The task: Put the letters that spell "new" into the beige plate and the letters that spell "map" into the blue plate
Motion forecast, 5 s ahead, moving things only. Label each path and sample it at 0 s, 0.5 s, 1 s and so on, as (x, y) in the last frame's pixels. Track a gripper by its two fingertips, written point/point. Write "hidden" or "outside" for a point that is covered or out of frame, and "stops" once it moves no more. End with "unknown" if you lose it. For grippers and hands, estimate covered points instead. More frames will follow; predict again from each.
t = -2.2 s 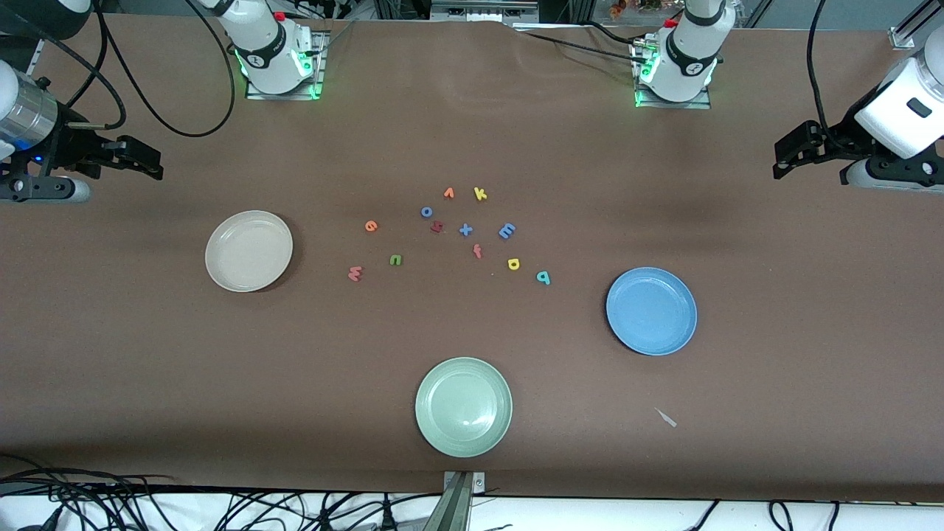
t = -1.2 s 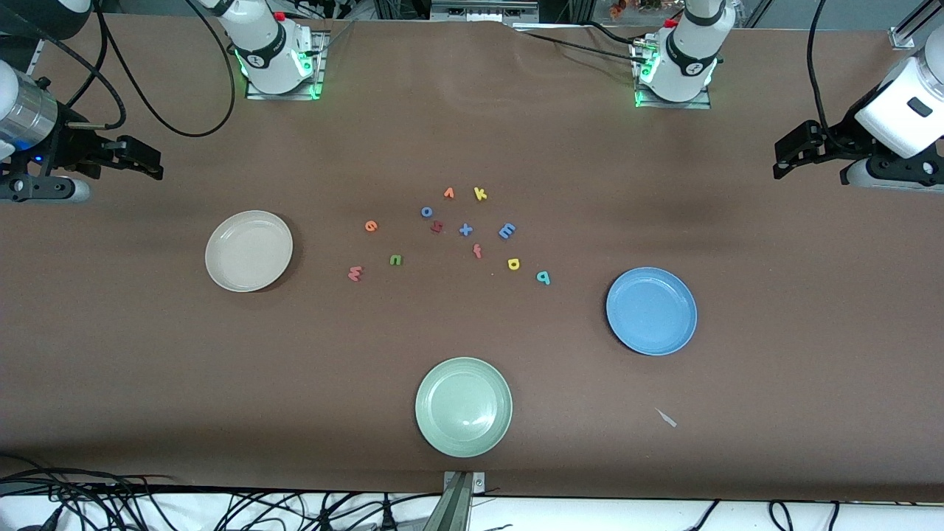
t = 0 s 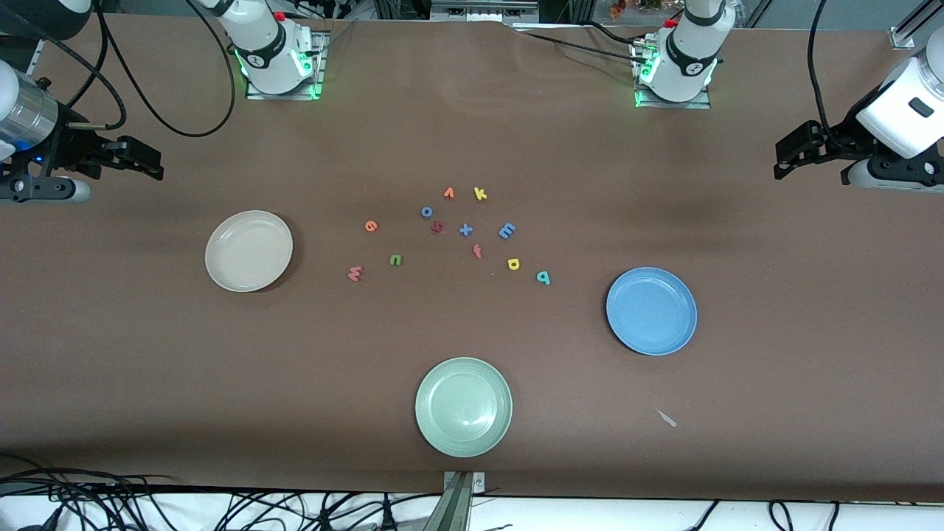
pink letter w: (354, 273) (354, 273) (354, 273) (354, 273) (354, 273) (354, 273) (354, 273) (344, 273) (292, 263) hidden hidden
robot's left gripper: (778, 173)/(839, 178) (772, 172)/(833, 178) (706, 177)/(761, 189) (589, 194)/(632, 215) (521, 193)/(557, 216) (486, 192)/(519, 213) (480, 199)/(510, 221) (499, 219)/(528, 241) (503, 224)/(521, 239) (509, 229)/(517, 235) (570, 235)/(580, 242)
robot's right gripper: (103, 174)/(159, 175) (146, 198)/(200, 194) (232, 247)/(281, 244) (303, 272)/(344, 276) (325, 267)/(360, 276) (337, 265)/(367, 275) (349, 270)/(360, 274) (343, 268)/(353, 271) (287, 257)/(299, 258) (253, 243)/(265, 243) (273, 236)/(311, 240)

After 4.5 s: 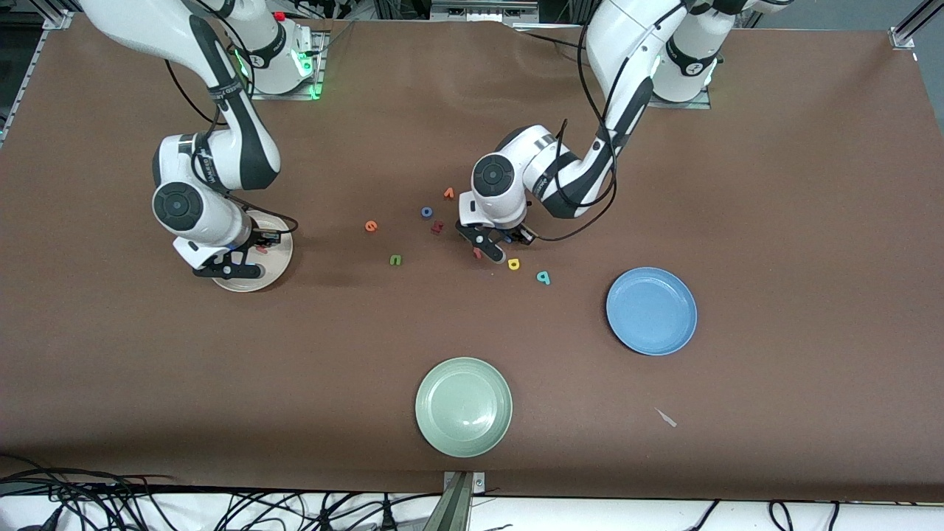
orange letter e: (370, 226) (370, 226) (370, 226) (370, 226) (370, 226) (370, 226) (370, 226) (370, 226) hidden hidden (265, 255)
robot's left gripper: (508, 229)/(516, 236) (563, 232)/(572, 239) (645, 267)/(655, 275) (657, 290)/(667, 298) (645, 284)/(673, 308) (602, 276)/(638, 299) (541, 267)/(580, 276) (518, 274)/(556, 269) (523, 275)/(557, 270) (534, 276)/(550, 274) (556, 277)/(568, 277)
robot's right gripper: (255, 243)/(266, 243) (268, 237)/(304, 241) (324, 223)/(362, 230) (343, 217)/(380, 222) (351, 221)/(385, 226) (356, 224)/(383, 228) (360, 226)/(381, 229) (363, 227)/(378, 229) (363, 228)/(375, 229) (303, 241)/(316, 241) (254, 248)/(268, 247)

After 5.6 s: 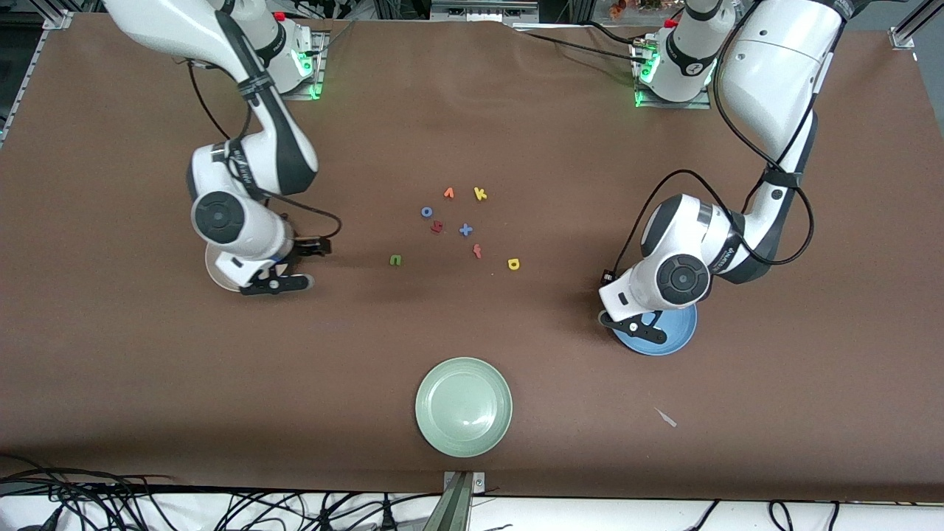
green letter n: (395, 260) hidden hidden hidden hidden hidden hidden hidden hidden hidden (264, 229)
yellow letter a: (513, 264) hidden hidden hidden (513, 264) hidden hidden hidden hidden hidden (640, 323)
robot's left gripper: (615, 286)/(636, 293) (575, 275)/(615, 288) (506, 251)/(545, 258) (487, 259)/(525, 264) (487, 256)/(520, 259) (493, 261)/(523, 262) (503, 261)/(515, 261) (533, 264)/(544, 265) (622, 279)/(634, 282) (645, 315)/(657, 320) (649, 306)/(689, 322)
robot's right gripper: (277, 257)/(318, 253) (340, 260)/(379, 262) (374, 261)/(411, 267) (380, 261)/(413, 265) (389, 262)/(407, 264) (393, 262)/(403, 264) (334, 262)/(345, 261) (282, 246)/(294, 245) (251, 244)/(267, 241) (229, 234)/(273, 226) (204, 213)/(253, 205)

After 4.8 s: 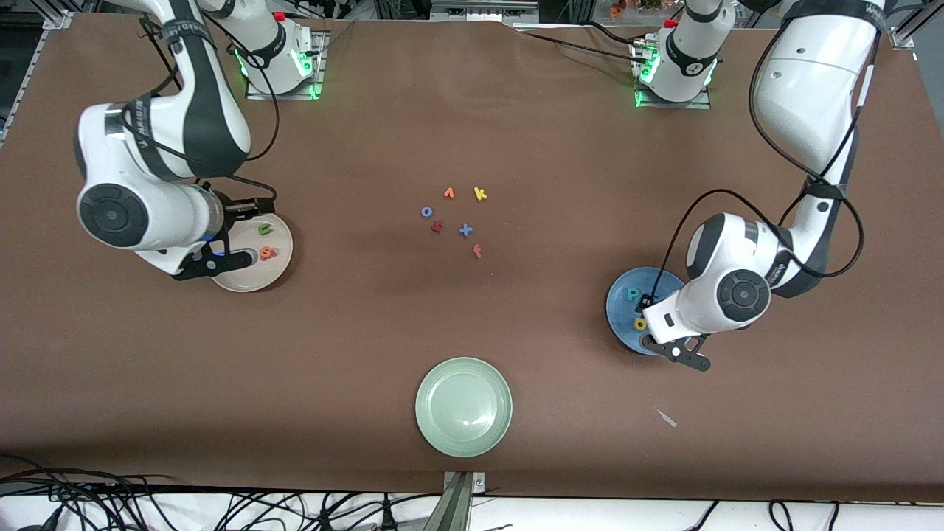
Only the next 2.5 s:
robot's left gripper: (645, 313)/(675, 325) (669, 289)/(718, 308) (726, 254)/(787, 270) (787, 205)/(848, 204) (784, 186)/(841, 184) (784, 180)/(842, 178)
robot's right gripper: (216, 217)/(263, 208) (169, 204)/(222, 195) (102, 173)/(159, 169) (89, 165)/(147, 162) (85, 157)/(144, 154) (87, 158)/(146, 155)

